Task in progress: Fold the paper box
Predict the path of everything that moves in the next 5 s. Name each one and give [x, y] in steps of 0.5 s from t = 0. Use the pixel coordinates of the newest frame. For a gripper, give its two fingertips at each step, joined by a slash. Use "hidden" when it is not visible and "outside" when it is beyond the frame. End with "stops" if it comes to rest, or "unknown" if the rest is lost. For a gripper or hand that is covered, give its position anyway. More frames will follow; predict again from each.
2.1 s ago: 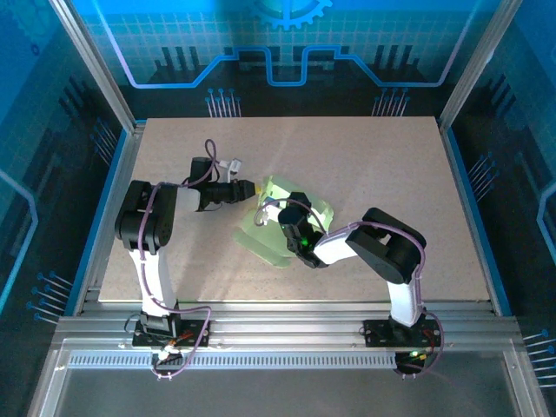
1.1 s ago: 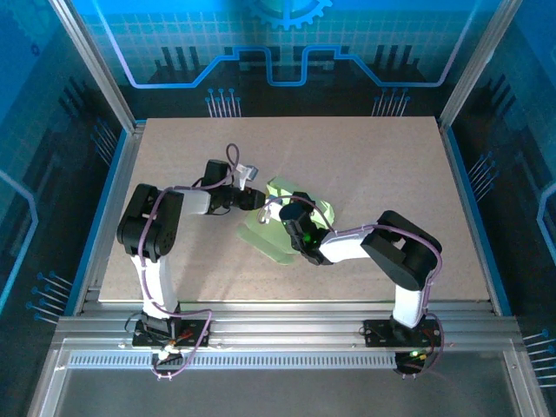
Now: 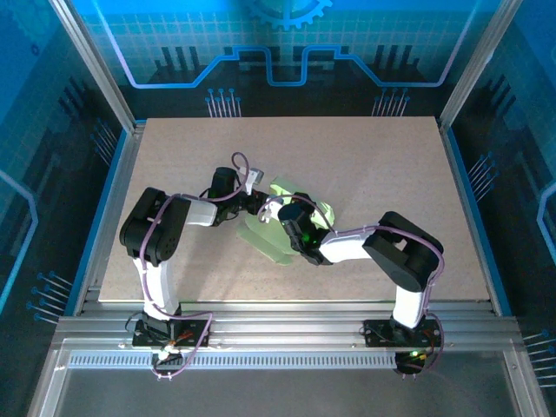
robot's left gripper: [268, 197]/[273, 199] [265, 200]/[270, 202] [264, 201]/[267, 202] [265, 202]/[266, 202] [266, 202]/[266, 202] [268, 203]/[268, 203] [270, 202]/[270, 202] [269, 199]/[269, 199] [270, 197]/[270, 197] [279, 195]/[279, 195] [283, 194]/[283, 194]
robot's right gripper: [299, 194]/[299, 193] [295, 195]/[295, 194] [293, 196]/[293, 195] [293, 198]/[293, 198] [294, 200]/[294, 199] [291, 209]/[295, 198] [292, 212]/[306, 193] [286, 204]/[309, 183] [335, 150]/[362, 155] [329, 172]/[344, 185] [309, 180]/[317, 189]

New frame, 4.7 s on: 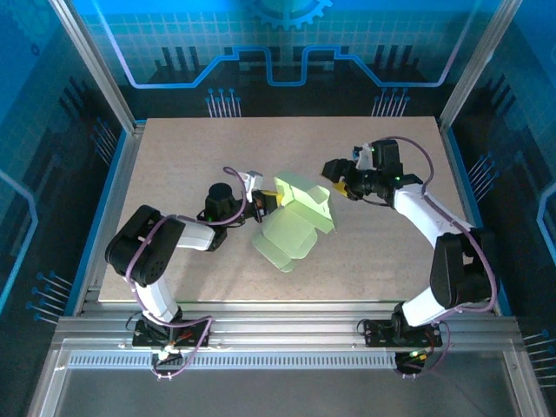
light green paper box: [295, 218] [294, 211] [287, 213] [295, 212] [295, 215] [281, 222] [278, 224] [274, 226] stops
robot's left gripper: [281, 196]/[281, 196] [283, 190]/[283, 190] [281, 191]/[281, 191] [282, 193]/[282, 193] [275, 195]/[275, 195] [262, 202]/[262, 202] [248, 210]/[249, 211] stops
robot's right gripper: [321, 173]/[333, 185] [303, 182]/[311, 191] [294, 189]/[302, 197] [307, 185]/[318, 196] [342, 178]/[357, 188] [349, 184]/[367, 193] [337, 197]/[353, 206] [303, 212]/[318, 215] [285, 222]/[295, 216] [285, 220]/[288, 217] [286, 219]/[286, 219]

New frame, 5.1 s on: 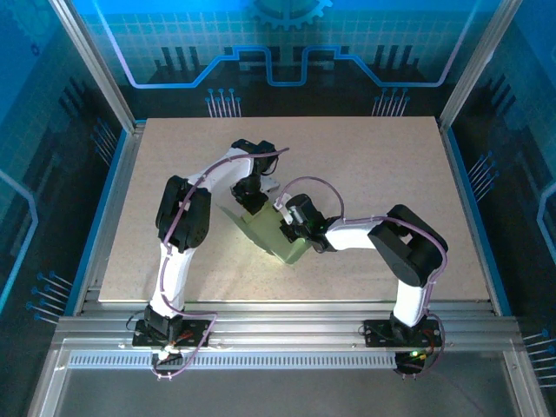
light green paper box: [272, 229] [272, 229] [271, 229] [271, 228] [274, 224] [283, 214] [296, 209] [299, 204] [289, 198] [292, 200] [278, 211]
robot's left gripper: [249, 211]/[251, 213] [248, 211]/[250, 213] [249, 211]/[249, 212] [249, 211]/[249, 211] [252, 208]/[253, 208] [271, 193]/[271, 193] [289, 186]/[290, 186] [301, 182]/[301, 182] [297, 180]/[297, 180] [291, 182]/[291, 182] [275, 189]/[275, 189]
robot's right gripper: [285, 219]/[286, 218] [285, 219]/[285, 218] [285, 219]/[285, 219] [286, 227]/[299, 219] [310, 212]/[329, 207] [364, 192]/[378, 201] [350, 192]/[356, 199] [322, 186]/[327, 191] [308, 185]/[313, 189] [316, 186]/[326, 194] [348, 191]/[363, 197]

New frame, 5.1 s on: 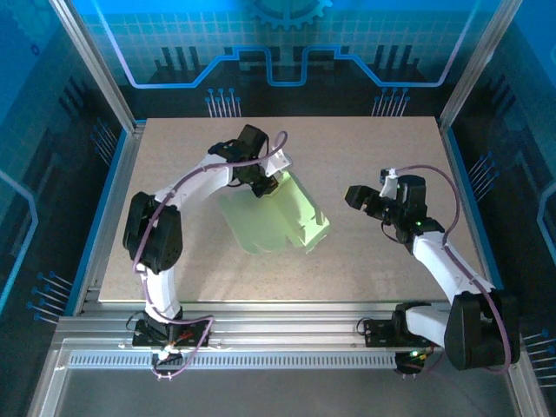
light green paper box: [274, 214] [265, 217] [269, 219] [271, 220] [271, 220] [271, 220] [271, 220] [271, 220] [272, 218] [269, 210] [268, 190]
robot's left gripper: [273, 187]/[273, 187] [267, 195]/[267, 195] [272, 197]/[272, 200] [275, 195]/[275, 203] [279, 184]/[280, 202] [281, 152]/[292, 181] [233, 163]/[260, 182] [212, 206]/[240, 222] [213, 215]/[240, 231] [215, 216]/[241, 231] [230, 213]/[255, 230]
robot's right gripper: [347, 192]/[362, 198] [345, 195]/[360, 201] [344, 196]/[359, 202] [344, 197]/[359, 203] [343, 197]/[358, 203] [339, 193]/[355, 193] [298, 192]/[307, 174] [282, 189]/[283, 176] [283, 198]/[283, 189] [284, 196]/[284, 195] [302, 186]/[302, 185]

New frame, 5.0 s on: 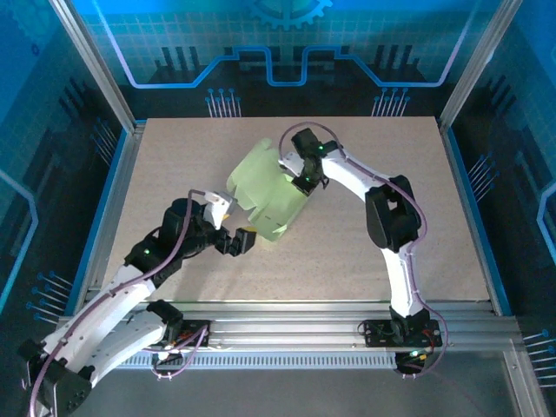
light green paper box: [268, 190] [296, 195] [300, 200] stops
robot's left gripper: [231, 213]/[255, 230] [274, 228]/[285, 249] [298, 227]/[303, 241] [297, 234]/[299, 238] [300, 236]/[300, 236] [302, 235]/[302, 235] stops
robot's right gripper: [303, 186]/[303, 185] [328, 212]/[329, 212] [329, 219]/[330, 219] [328, 220]/[329, 220] [328, 219]/[332, 218] [325, 214]/[332, 213] [329, 211]/[330, 211] [323, 208]/[333, 206] [334, 208]/[341, 210] [331, 208]/[334, 210] [330, 209]/[334, 211]

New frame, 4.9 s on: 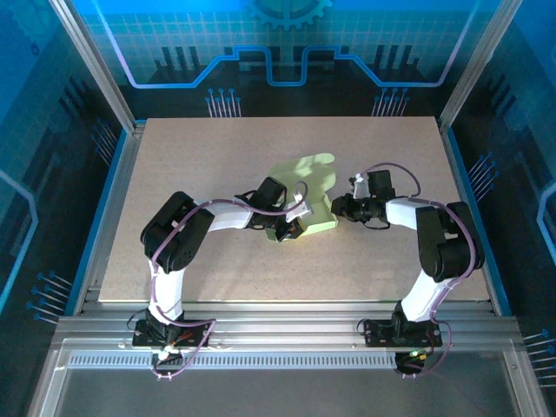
robot's left gripper: [303, 232]/[303, 232] [302, 232]/[303, 233] [301, 231]/[302, 231] [300, 230]/[300, 230] [300, 229]/[300, 230] [300, 229]/[300, 229] [299, 229]/[299, 229] [295, 227]/[299, 235] [277, 228]/[289, 247] [244, 207]/[264, 219] [226, 199]/[248, 198]

